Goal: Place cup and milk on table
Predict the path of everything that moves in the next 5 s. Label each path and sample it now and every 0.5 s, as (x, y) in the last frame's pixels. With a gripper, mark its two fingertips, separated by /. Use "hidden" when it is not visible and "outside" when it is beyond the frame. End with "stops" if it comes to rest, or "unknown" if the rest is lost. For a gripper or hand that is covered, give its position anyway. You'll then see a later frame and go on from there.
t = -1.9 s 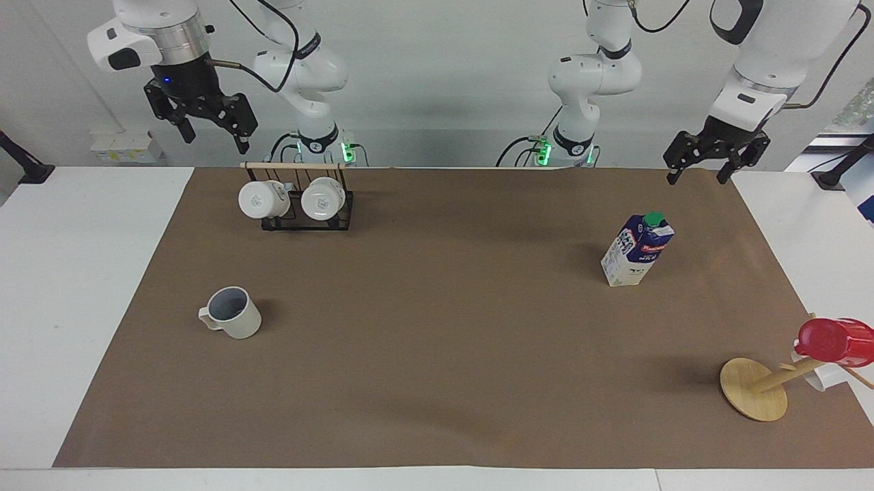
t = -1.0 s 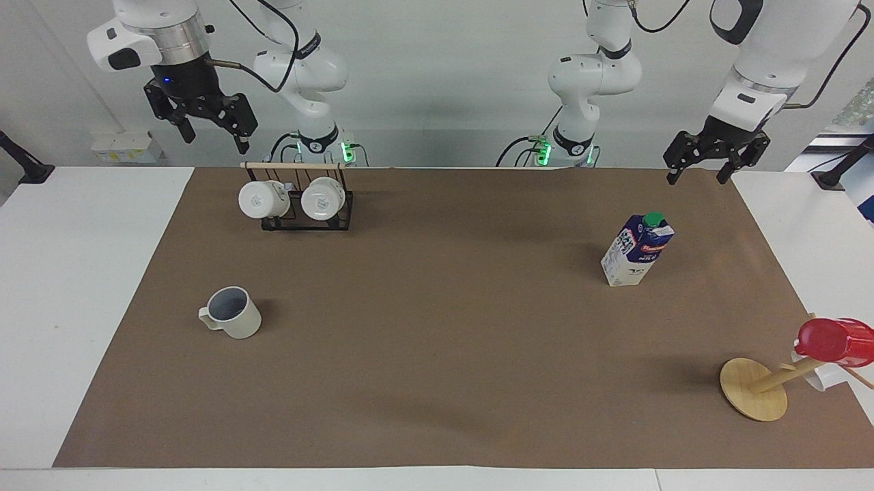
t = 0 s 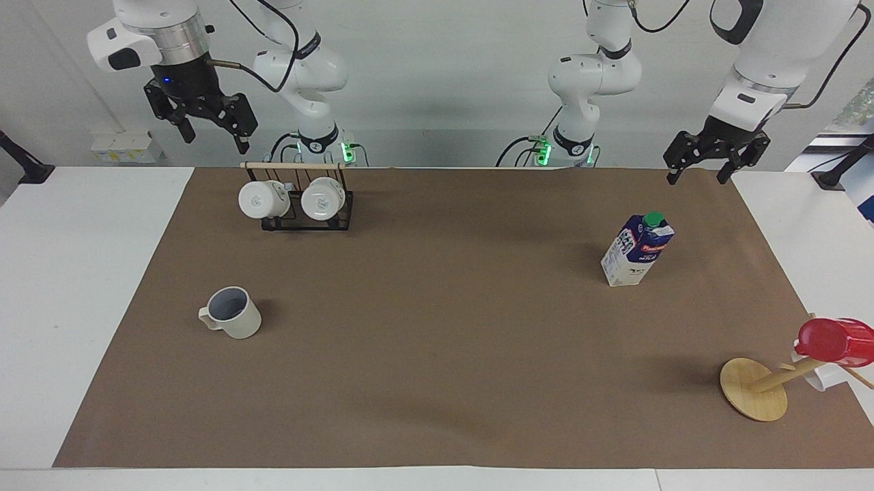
robot's right gripper: (192, 140)/(242, 150) (192, 140)/(242, 150) (192, 140)/(242, 150) (192, 140)/(242, 150) (192, 140)/(242, 150) (192, 140)/(242, 150) (192, 140)/(242, 150) (190, 138)/(241, 148) (174, 137)/(223, 149) (152, 204)/(199, 213) (186, 273)/(229, 278)

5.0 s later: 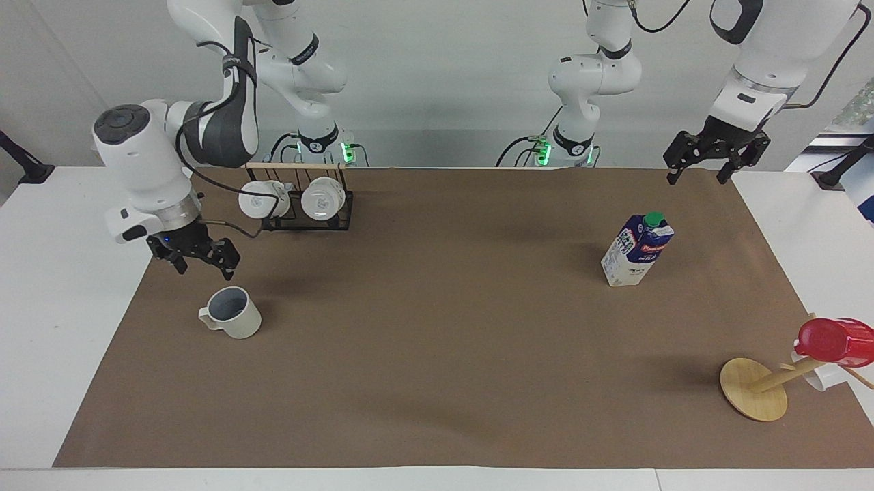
white mug: (232, 312) (232, 312) (233, 313) (252, 314) (322, 293) (386, 270) (429, 268) (460, 266) (466, 269) (469, 275) (472, 277)
robot's left gripper: (674, 182)/(721, 180) (672, 182)/(719, 180) (673, 182)/(720, 180) (675, 182)/(721, 180) (655, 192)/(700, 190) (640, 212)/(681, 211) (634, 222)/(674, 221) (639, 228)/(667, 228) (643, 229)/(664, 229) (647, 228)/(668, 229) (649, 224)/(670, 224)
robot's right gripper: (185, 272)/(228, 277) (216, 301)/(256, 304) (233, 311)/(255, 312) (264, 310)/(266, 310) (347, 287)/(349, 287) (400, 265)/(402, 265) (452, 269)/(454, 269) (482, 265)/(484, 265) (484, 269)/(486, 270) (483, 274)/(489, 276) (472, 272)/(498, 279)

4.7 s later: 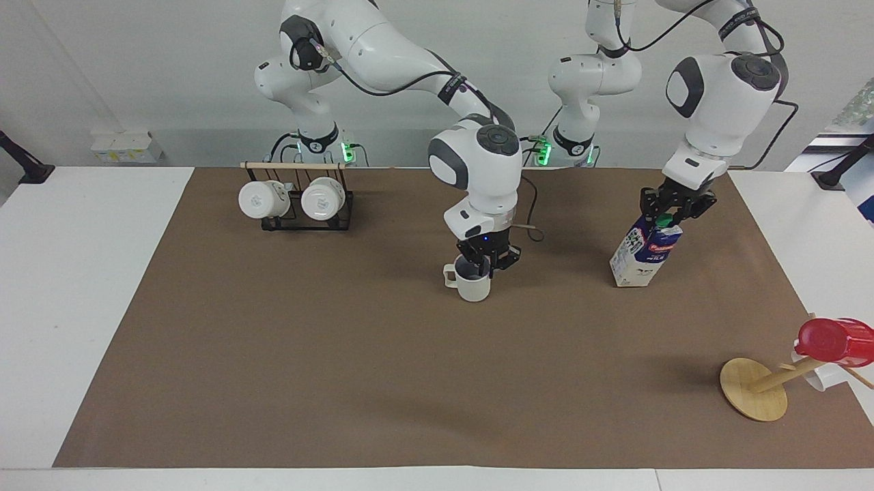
blue and white milk carton: (646, 250) (635, 247) (581, 246) (538, 252) (527, 257) stops
robot's left gripper: (650, 228)/(672, 228) (640, 224)/(661, 223) (584, 221)/(604, 220) (535, 228)/(555, 227) (525, 235)/(547, 233) (525, 241)/(547, 238) (521, 242)/(550, 239) (523, 239)/(562, 234) (592, 220)/(634, 216) (649, 209)/(691, 203) (653, 209)/(695, 203)
robot's right gripper: (482, 274)/(490, 276) (458, 266)/(497, 275) (365, 242)/(407, 256) (253, 216)/(296, 232) (203, 195)/(248, 208) (191, 183)/(238, 195) (201, 181)/(248, 191) stops

